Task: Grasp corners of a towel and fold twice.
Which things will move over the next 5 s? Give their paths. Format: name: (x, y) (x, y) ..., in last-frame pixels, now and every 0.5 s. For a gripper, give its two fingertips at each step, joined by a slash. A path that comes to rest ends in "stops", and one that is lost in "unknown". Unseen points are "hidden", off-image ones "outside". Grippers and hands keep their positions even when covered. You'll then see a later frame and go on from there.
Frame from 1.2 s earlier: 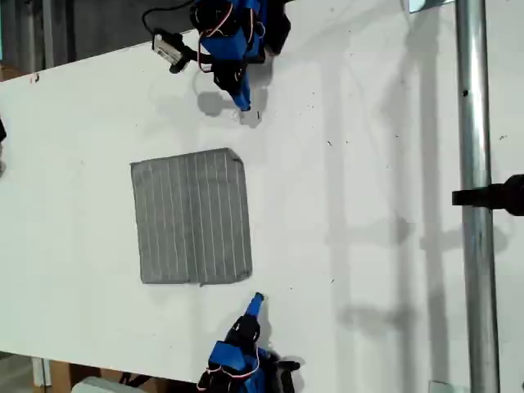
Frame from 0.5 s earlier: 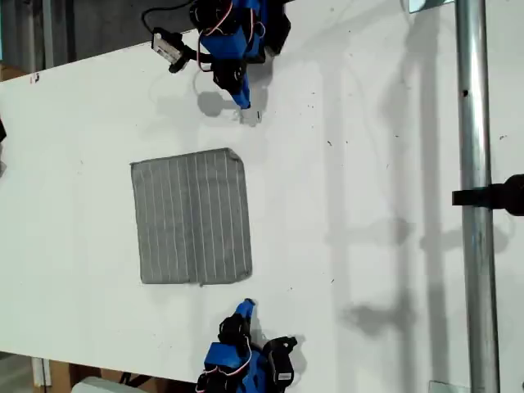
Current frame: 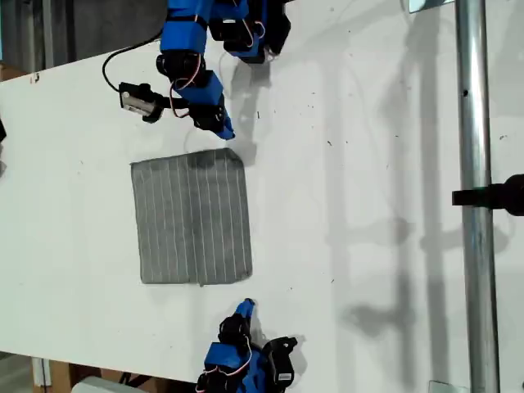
grey striped towel: (192, 218) (192, 218) (193, 218) (193, 218) (194, 218) (195, 218) (195, 218) (196, 218) (215, 219) (211, 218) (205, 217)
robot's left gripper: (250, 301)/(250, 300) (252, 301)/(252, 301) (252, 301)/(252, 301) (248, 300)/(248, 300) (236, 281)/(236, 281) (237, 273)/(241, 250) (242, 273)/(246, 252) (239, 270)/(239, 269) (254, 284)/(255, 283) (205, 281)/(205, 280) (188, 279)/(188, 278)
robot's right gripper: (227, 138)/(227, 137) (217, 153)/(219, 125) (232, 158)/(231, 147) (232, 164)/(232, 163) (232, 167)/(232, 166) (234, 167)/(234, 167) (231, 169)/(231, 169) (233, 169)/(233, 168) (267, 163)/(266, 163) (204, 160)/(204, 159) (181, 161)/(181, 160)

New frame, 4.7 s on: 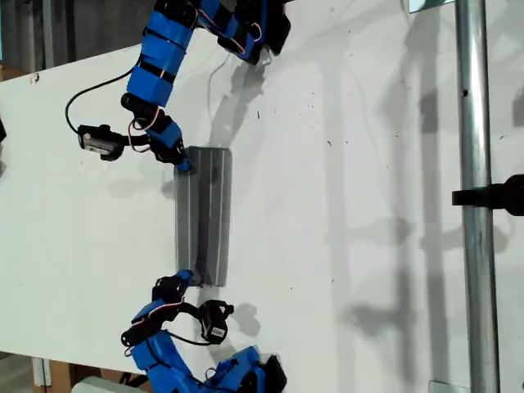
grey striped towel: (203, 217) (205, 217) (206, 216) (207, 213) (210, 208) (210, 207) (210, 206) (211, 199) (229, 165) (228, 168) (227, 169)
robot's left gripper: (188, 280)/(188, 279) (199, 279)/(199, 278) (193, 275)/(193, 275) (214, 281)/(215, 280) (207, 301)/(210, 279) (204, 318)/(204, 308) (234, 316)/(234, 316) (237, 316)/(237, 316) (238, 316)/(238, 316) (238, 316)/(238, 316) (240, 312)/(240, 312)
robot's right gripper: (184, 158)/(184, 157) (199, 160)/(199, 160) (195, 154)/(195, 154) (220, 156)/(220, 155) (210, 130)/(207, 101) (216, 99)/(224, 66) (215, 127)/(225, 98) (212, 148)/(212, 147) (219, 130)/(219, 129) (200, 174)/(202, 162) (179, 137)/(182, 132)

